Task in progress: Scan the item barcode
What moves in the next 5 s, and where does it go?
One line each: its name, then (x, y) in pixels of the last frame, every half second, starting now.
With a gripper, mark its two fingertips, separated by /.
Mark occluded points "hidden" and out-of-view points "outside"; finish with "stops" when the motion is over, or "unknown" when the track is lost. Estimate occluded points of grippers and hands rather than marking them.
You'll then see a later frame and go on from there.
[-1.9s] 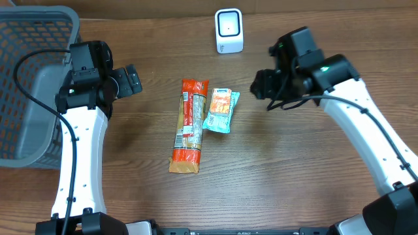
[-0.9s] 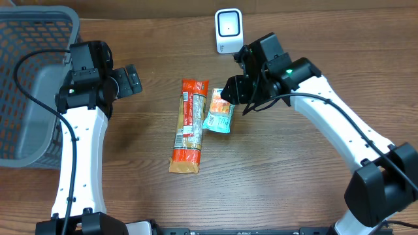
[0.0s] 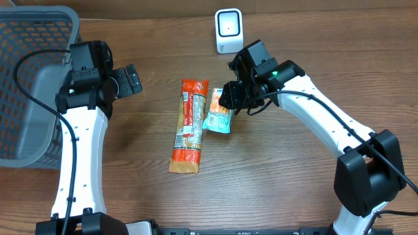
small orange tissue pack: (221, 101) (221, 101) (220, 102) (214, 104) (230, 106) (247, 103) (268, 98) (273, 97) (273, 101) (273, 105) (277, 96)
right gripper: (219, 102)/(227, 106) (219, 102)/(227, 106) (223, 102)/(227, 105) (219, 103)/(222, 106) (235, 105)/(237, 107) (253, 102)/(255, 104) (276, 98)/(277, 100) (281, 98)/(283, 100) (281, 102)/(283, 104) (281, 106)/(283, 108) (284, 96)/(286, 98)

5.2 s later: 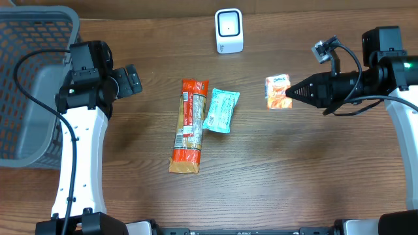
small orange tissue pack: (278, 92) (283, 94) (287, 97) (279, 99) (274, 100) (274, 99) (273, 91) (271, 80) (270, 73) hidden hidden
right gripper: (285, 92)/(287, 94) (289, 94)/(291, 96) (291, 96)/(293, 98) (283, 97)/(285, 100) (278, 98)/(280, 101) (278, 98)/(280, 101) (276, 90)/(278, 93) (275, 79)/(277, 82) (269, 62)/(271, 65) (255, 39)/(257, 41) (241, 29)/(244, 29)

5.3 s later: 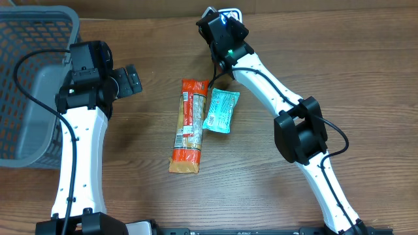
small orange tissue pack: (231, 20) (235, 22) (320, 31) (338, 93) (335, 127) stops
right gripper: (232, 22)/(234, 22) (236, 23)/(238, 23) (319, 36)/(322, 38) (338, 89)/(341, 91) (336, 117)/(342, 121) (301, 104)/(307, 109) (257, 87)/(262, 93) (244, 91)/(249, 97) (234, 96)/(239, 101) (230, 98)/(236, 103) (229, 98)/(234, 104)

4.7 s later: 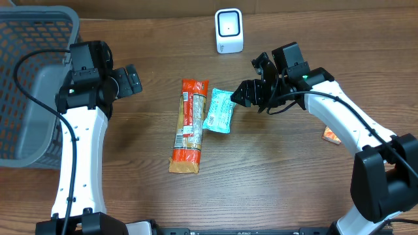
teal wipes packet: (221, 111) (221, 111) (221, 111) (221, 111) (220, 112) (220, 113) (228, 111) (245, 112) (259, 120) (262, 122) (265, 127)
right gripper: (231, 98)/(236, 103) (229, 99)/(233, 104) (226, 100)/(230, 104) (225, 101)/(228, 103) (223, 102)/(226, 104) (225, 103)/(227, 105) (233, 100)/(236, 102) (253, 101)/(255, 103) (267, 110)/(270, 112) (270, 112)/(272, 114) (273, 116)/(275, 118)

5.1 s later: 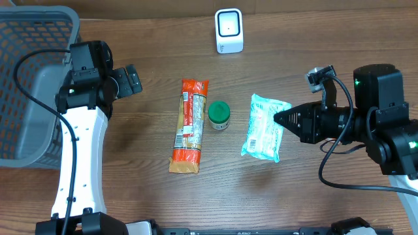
teal wipes packet: (266, 128) (267, 124) (264, 120) (259, 111) (255, 76) (246, 30) (237, 20) (231, 15) (231, 15) (236, 14) hidden
right gripper: (274, 117)/(276, 119) (275, 114)/(277, 116) (271, 110)/(273, 112) (267, 101)/(269, 103) (262, 65)/(264, 68) (247, 26)/(249, 28) (235, 17)/(238, 18) (228, 12)/(231, 12) (228, 14)/(231, 13) (238, 15)/(241, 15) (272, 36)/(275, 37)

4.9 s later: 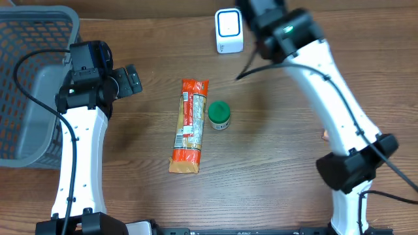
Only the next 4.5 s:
teal wipes packet: hidden (307, 100) (313, 117) (316, 123) stops
right gripper: (262, 23)/(265, 24) (312, 86)/(315, 88) (316, 100)/(321, 103) (286, 106)/(299, 108) (234, 108)/(259, 108) (233, 106)/(259, 106) (231, 103)/(257, 103) (209, 105)/(236, 104) (207, 111)/(231, 110) (206, 111)/(228, 110)

